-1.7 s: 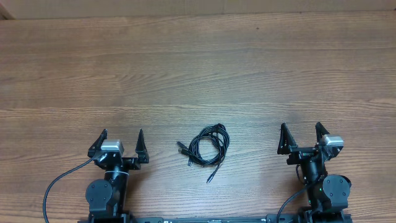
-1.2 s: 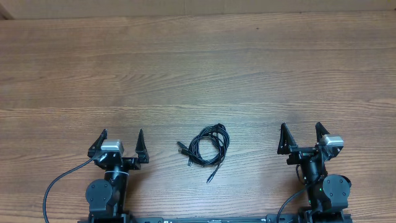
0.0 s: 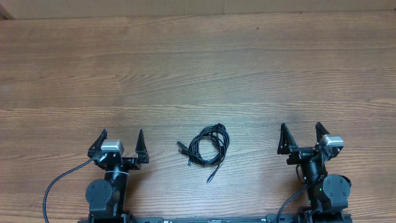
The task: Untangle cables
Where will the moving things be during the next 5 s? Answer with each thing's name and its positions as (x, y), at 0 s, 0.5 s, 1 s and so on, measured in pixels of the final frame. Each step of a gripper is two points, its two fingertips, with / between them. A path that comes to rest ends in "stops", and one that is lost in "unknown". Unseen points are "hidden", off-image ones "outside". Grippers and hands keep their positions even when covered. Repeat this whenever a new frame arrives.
robot's left gripper: (108, 130)/(141, 131) (108, 130)/(141, 131) (113, 133)/(146, 135) (113, 120)/(147, 126) (139, 96)/(168, 109) (160, 98)/(184, 114) (174, 108)/(196, 126) (176, 118)/(197, 134) (180, 126)/(200, 143) (182, 127)/(201, 145) (186, 132)/(204, 150)

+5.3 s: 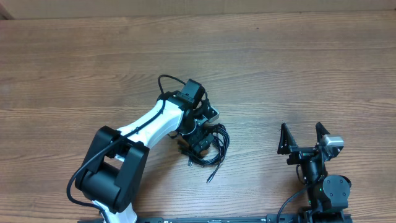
black cable bundle: (209, 147) (206, 146) (201, 142) (207, 135) (212, 128) (218, 120) (228, 130) (239, 139) (247, 140) (253, 139) (263, 136)
robot's left gripper: (189, 130)/(207, 148) (185, 130)/(199, 141) (190, 136)/(190, 136) (198, 98)/(198, 98) (195, 95)/(195, 95) (208, 99)/(208, 99) (237, 107)/(237, 108) (239, 120)/(239, 120) (241, 115)/(241, 116) (252, 118)/(252, 118) (256, 115)/(256, 116)
robot's right gripper: (285, 125)/(316, 124) (285, 125)/(316, 124) (285, 125)/(316, 124) (285, 125)/(316, 124) (285, 124)/(317, 124) (282, 127)/(311, 124) (289, 157)/(321, 146) (264, 154)/(284, 133) (264, 159)/(279, 130) (273, 141)/(282, 133) (278, 137)/(278, 137)

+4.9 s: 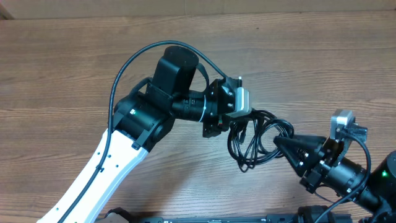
black cable bundle: (259, 138) (282, 125) (296, 117) (298, 116) (298, 117) (297, 118) (292, 122) (286, 127) (280, 128) (234, 138) (244, 123)
robot's left gripper: (256, 116)/(256, 116) (255, 96)/(258, 137) (250, 106)/(264, 135) (255, 115)/(279, 136) (260, 121)/(281, 129) (268, 126)/(278, 130) (263, 133)/(263, 133) (251, 130)/(251, 130) (247, 129)/(247, 129) (240, 120)/(240, 120) (246, 101)/(246, 101)
robot's right gripper: (277, 138)/(278, 136) (297, 125)/(297, 125) (310, 118)/(310, 118) (310, 117)/(310, 117) (311, 117)/(311, 117) (307, 117)/(307, 117) (304, 119)/(304, 119) (309, 122)/(309, 122) (310, 125)/(311, 125) (298, 123)/(325, 131) (298, 124)/(327, 133)

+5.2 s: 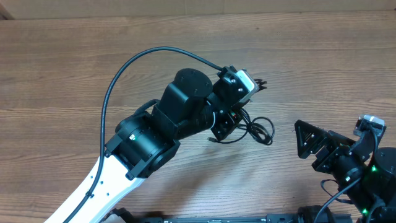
black cable bundle: (248, 118) (266, 111) (272, 114) (275, 115) (279, 115) (283, 116) (282, 119) (270, 145) (273, 133) (277, 126) (282, 124)
robot's left gripper: (247, 99)/(247, 99) (262, 99)/(262, 100) (274, 103)/(274, 103) (276, 101)/(276, 101) (288, 106)/(288, 106) (290, 113)/(291, 113) (286, 128)/(286, 128) (266, 135)/(266, 135) (267, 118)/(267, 118) (277, 117)/(277, 117) (281, 119)/(281, 119)
robot's right gripper: (298, 124)/(327, 133) (291, 126)/(319, 129) (279, 135)/(305, 127) (274, 140)/(296, 128) (275, 140)/(292, 130) (293, 132)/(298, 130) (315, 128)/(319, 128) (303, 129)/(321, 129) (269, 146)/(291, 130) (266, 152)/(284, 134) (275, 137)/(278, 135)

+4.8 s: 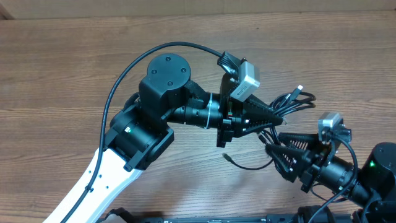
black cable bundle: (280, 126) (285, 122) (291, 121) (273, 116) (285, 129) (283, 129) (283, 129) (284, 128) (267, 108) (250, 113) (247, 133)
robot's left gripper: (281, 119)/(281, 119) (276, 123)/(276, 124) (271, 127)/(271, 127) (225, 85)/(243, 93) (216, 88)/(244, 99) (243, 106)/(253, 145) (266, 103)/(269, 141) (276, 123)/(276, 123) (258, 72)/(258, 72) (231, 68)/(232, 68) (233, 85)/(251, 99)
robot's right gripper: (269, 145)/(278, 136) (281, 129)/(281, 129) (289, 123)/(289, 123) (292, 126)/(292, 126) (290, 123)/(290, 123) (285, 123)/(285, 123) (284, 124)/(284, 124) (284, 127)/(284, 127) (277, 140)/(277, 140) (269, 146)/(269, 146) (268, 138)/(268, 138)

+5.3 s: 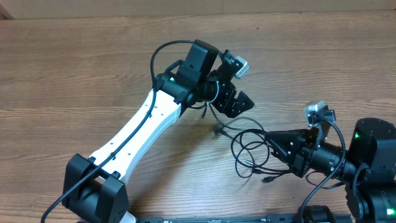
black cable bundle: (248, 146) (252, 151) (252, 148) (251, 144) (248, 138) (245, 131) (243, 126) (245, 129) (243, 126) (238, 127) (235, 128)
robot's left gripper: (235, 89)/(252, 105) (234, 96)/(242, 130) (235, 95)/(241, 131) (232, 83)/(243, 118) (249, 120)/(249, 131) (254, 120)/(254, 120) (244, 105)/(244, 105) (247, 109)/(247, 109) (242, 107)/(242, 107) (246, 106)/(246, 106) (249, 101)/(249, 101)
robot's right gripper: (268, 135)/(268, 135) (269, 129)/(269, 129) (268, 130)/(268, 130) (268, 130)/(268, 130) (269, 127)/(269, 127) (267, 129)/(274, 124) (265, 129)/(290, 116) (268, 123)/(288, 112) (259, 114)/(275, 98) (255, 108)/(257, 104) (250, 119)/(253, 106)

